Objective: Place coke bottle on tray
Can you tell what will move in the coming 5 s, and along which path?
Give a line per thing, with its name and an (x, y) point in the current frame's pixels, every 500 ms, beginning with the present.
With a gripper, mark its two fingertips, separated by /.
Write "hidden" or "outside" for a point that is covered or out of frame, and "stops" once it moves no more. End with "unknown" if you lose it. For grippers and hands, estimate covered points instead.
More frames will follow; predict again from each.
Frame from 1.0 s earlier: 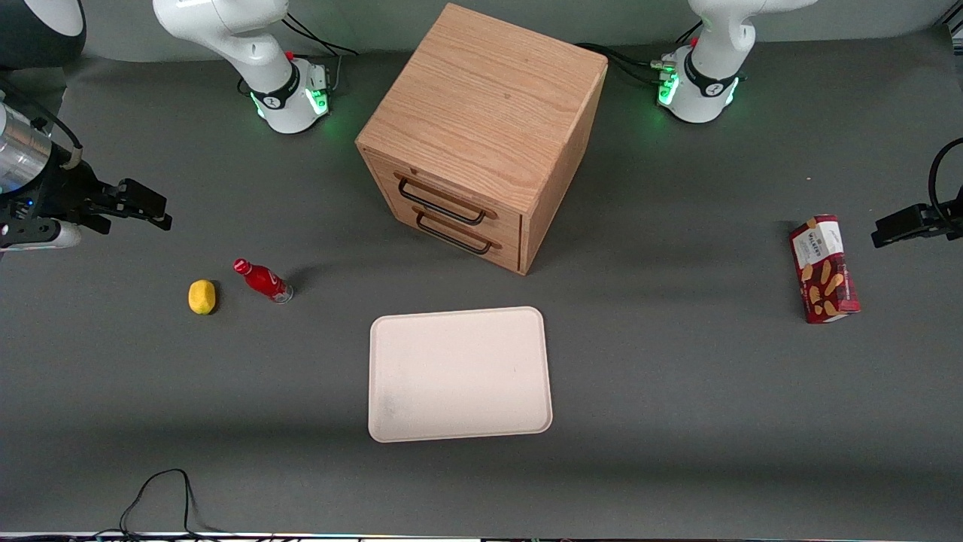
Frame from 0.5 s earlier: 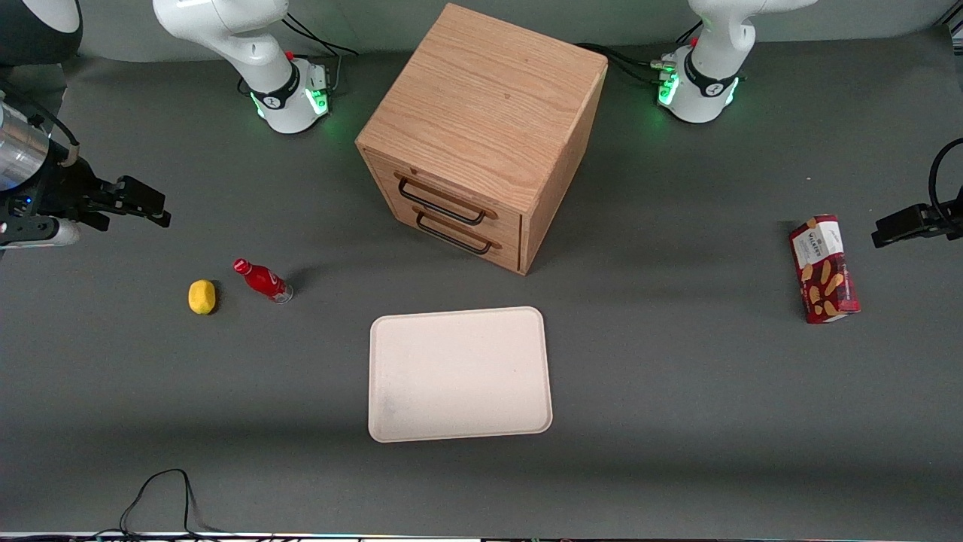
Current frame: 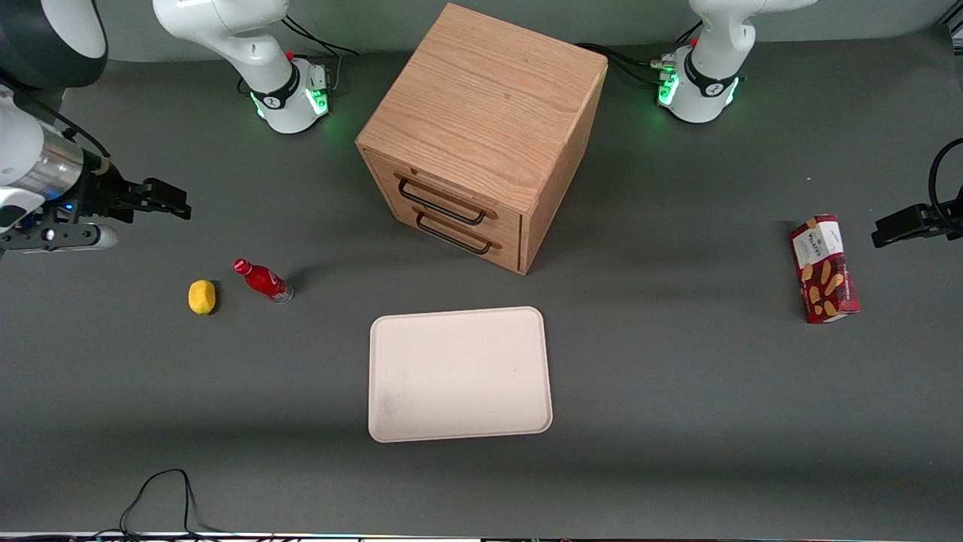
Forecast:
red coke bottle: (263, 282) (263, 282) (263, 282) (263, 282) (263, 282) (263, 282) (264, 284) (265, 288) (227, 288) (239, 307) (325, 362)
gripper: (134, 217)/(187, 214) (177, 222)/(223, 219) (195, 232)/(240, 229) (210, 257)/(252, 255) (222, 275)/(264, 273) (227, 273)/(268, 271) (242, 271)/(263, 270) (243, 275)/(260, 274) (200, 274)/(221, 271) (209, 294)/(233, 288) (301, 351)/(323, 347)

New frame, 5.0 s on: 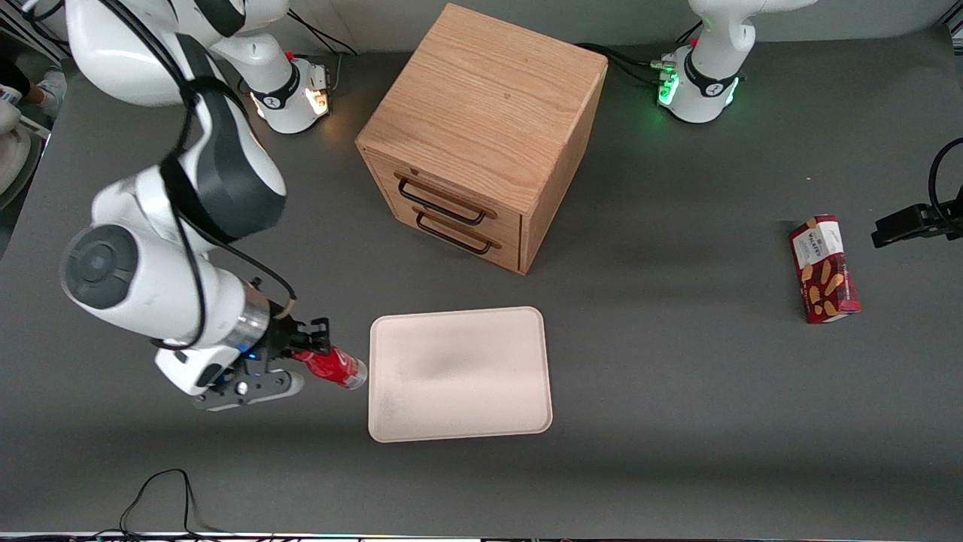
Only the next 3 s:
red coke bottle: (331, 366) (377, 391) (388, 399) stops
gripper: (305, 354)/(326, 350) (355, 381)/(374, 377) (367, 390)/(385, 386) (367, 393)/(388, 389) (343, 399)/(390, 390) (227, 326)/(278, 325) (173, 208)/(221, 210)

